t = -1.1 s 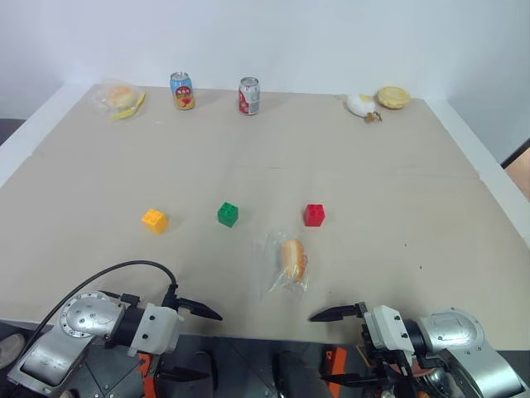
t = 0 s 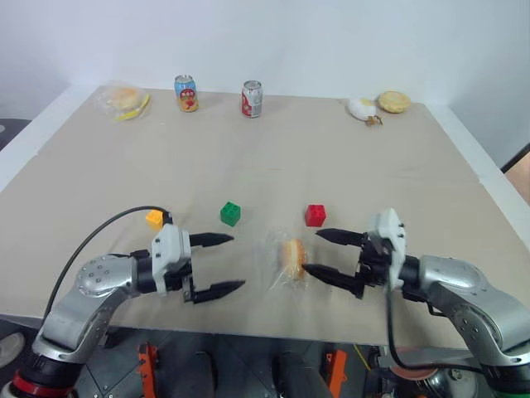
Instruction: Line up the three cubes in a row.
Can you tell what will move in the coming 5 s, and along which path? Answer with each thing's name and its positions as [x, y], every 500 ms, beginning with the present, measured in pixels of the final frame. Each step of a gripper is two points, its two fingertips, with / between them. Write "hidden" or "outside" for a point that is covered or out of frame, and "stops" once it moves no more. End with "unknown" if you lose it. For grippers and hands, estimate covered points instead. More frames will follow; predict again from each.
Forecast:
bread roll in clear plastic bag: [285, 263] [286, 263] [294, 231] [442, 211] [464, 225] stops
red cube: [315, 216] [315, 216] [315, 216] [315, 216] [315, 216] [315, 216] [319, 216] [325, 214] [318, 225] [309, 247] [304, 261]
left gripper: [234, 238]/[246, 281] [238, 207]/[257, 242] [247, 192]/[267, 228] [323, 168]/[347, 202] [298, 177]/[320, 209] [264, 187]/[285, 217] [259, 182]/[280, 214] [259, 182]/[280, 213] [252, 197]/[268, 232] [244, 212]/[256, 250] [233, 210]/[250, 242]
right gripper: [315, 233]/[301, 265] [293, 247]/[275, 262] [301, 220]/[293, 226] [447, 207]/[440, 214] [418, 199]/[397, 201] [365, 189]/[334, 187] [328, 206]/[303, 208] [329, 204]/[311, 211] [316, 216]/[306, 232] [299, 236]/[298, 264] [286, 235]/[290, 274]

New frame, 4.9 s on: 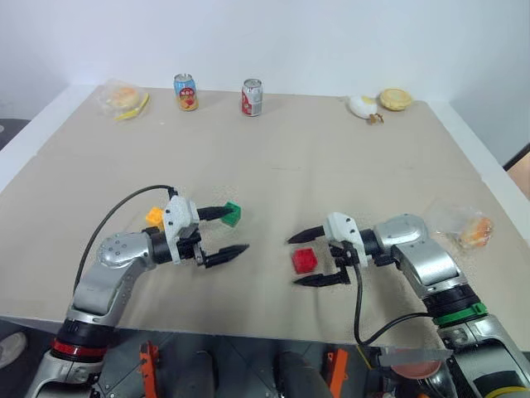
green cube: [230, 214] [230, 214] [230, 214] [240, 231] [254, 260] stops
yellow cube: [157, 221] [157, 221] [157, 221] [157, 221] [157, 221] [157, 221] [157, 221] [157, 221] [157, 221] [155, 221] [195, 235]
left gripper: [234, 210]/[249, 245] [227, 208]/[251, 228] [223, 209]/[248, 212] [238, 221]/[255, 235] [260, 250]/[266, 271] [264, 248]/[267, 279] [267, 246]/[268, 284] [185, 179]/[211, 202] [148, 210]/[176, 226] [149, 216]/[176, 225] [201, 227]/[212, 244]
right gripper: [287, 242]/[292, 282] [284, 206]/[280, 241] [282, 177]/[271, 209] [291, 196]/[287, 233] [303, 221]/[301, 263] [307, 220]/[304, 261] [311, 218]/[306, 260] [279, 185]/[273, 228] [254, 182]/[248, 221] [254, 182]/[248, 221] [276, 192]/[271, 232]

